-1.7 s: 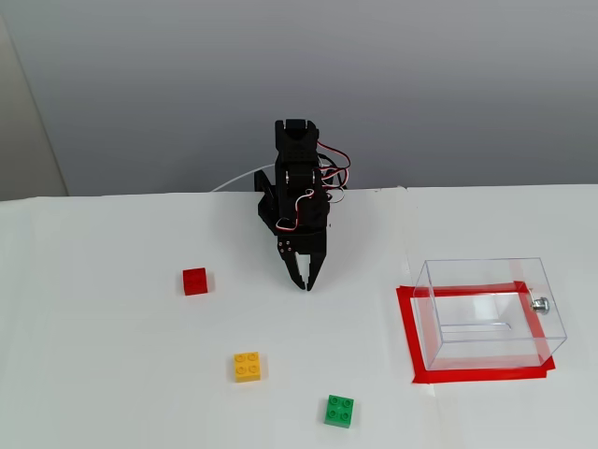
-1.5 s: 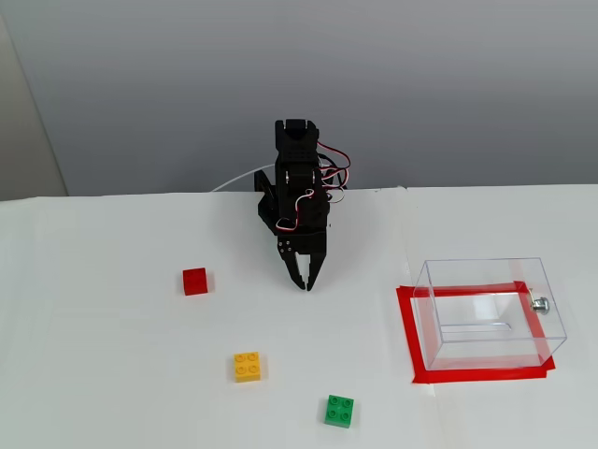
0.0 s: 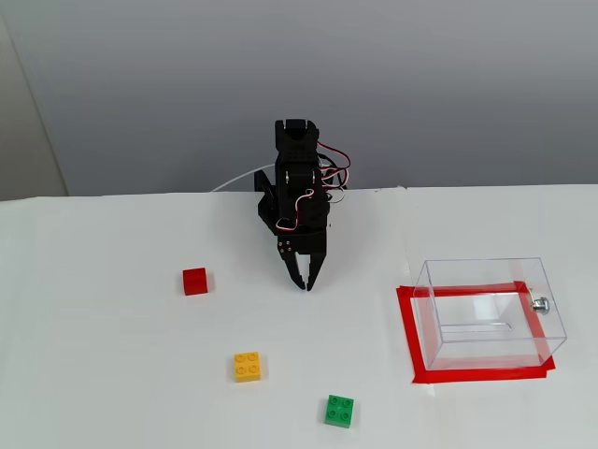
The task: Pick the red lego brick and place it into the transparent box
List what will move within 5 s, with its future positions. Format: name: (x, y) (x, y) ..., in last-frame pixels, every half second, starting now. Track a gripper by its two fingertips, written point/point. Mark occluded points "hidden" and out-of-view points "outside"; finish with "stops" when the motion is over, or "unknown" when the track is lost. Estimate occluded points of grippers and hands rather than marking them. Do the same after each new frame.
gripper: (305, 294)/(305, 294) (305, 294)/(305, 294) (305, 294)/(305, 294) (305, 295)/(305, 295) (308, 293)/(308, 293) (311, 280)/(311, 280) (287, 280)/(287, 280) (251, 270)/(251, 270) (224, 261)/(224, 261) (206, 259)/(206, 259) (205, 267)/(205, 267)

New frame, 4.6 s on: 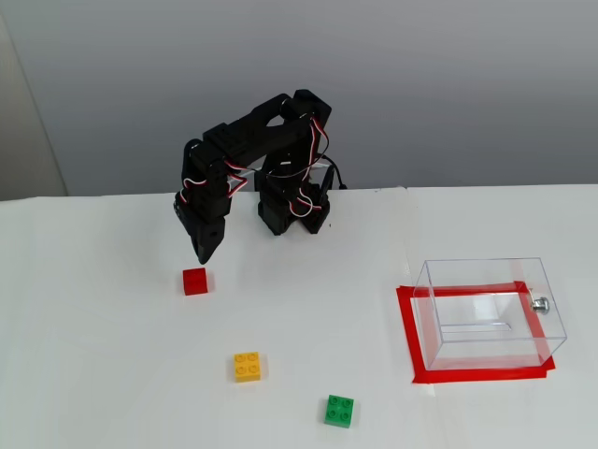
gripper: (205, 262)/(205, 261) (205, 268)/(205, 267) (206, 270)/(203, 262) (193, 277)/(185, 255) (202, 283)/(192, 260) (207, 290)/(196, 268) (212, 292)/(201, 269) (206, 292)/(196, 270) (205, 292)/(198, 277) (201, 292)/(195, 278) (197, 285)/(188, 272)

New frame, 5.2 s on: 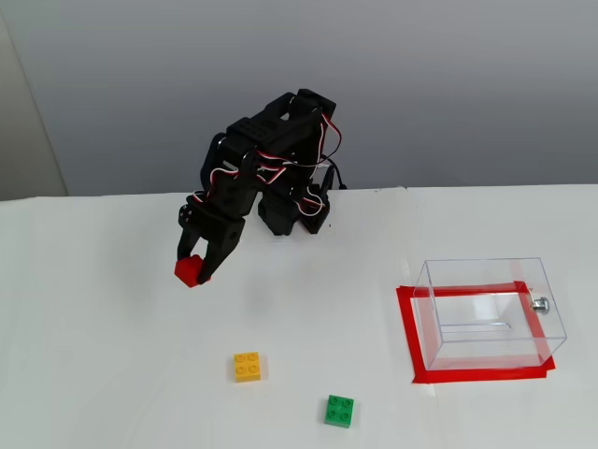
red lego brick: (192, 270) (256, 277) (320, 283) (393, 270) (459, 266) (475, 281) (478, 298) (481, 315) (474, 307) (477, 301) (477, 301)
gripper: (197, 284)/(186, 272) (233, 294)/(214, 286) (332, 301)/(309, 301) (412, 277)/(391, 285) (475, 264)/(460, 277) (486, 273)/(474, 286) (502, 280)/(491, 293) (504, 274)/(491, 293) (504, 273)/(481, 304) (504, 274)/(494, 287) (494, 278)/(494, 278)

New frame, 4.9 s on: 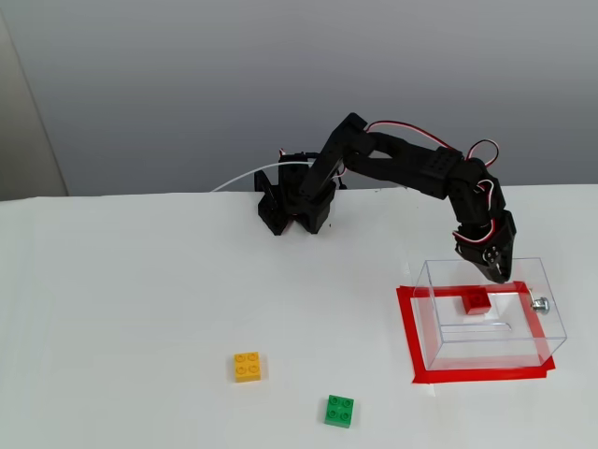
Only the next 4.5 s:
gripper: (498, 276)/(498, 276) (473, 275)/(473, 275) (403, 268)/(403, 268) (336, 265)/(336, 265) (327, 262)/(326, 262) (315, 283)/(315, 283) (316, 310)/(316, 310) (316, 309)/(315, 309) (311, 291)/(311, 291) (311, 290)/(311, 290)

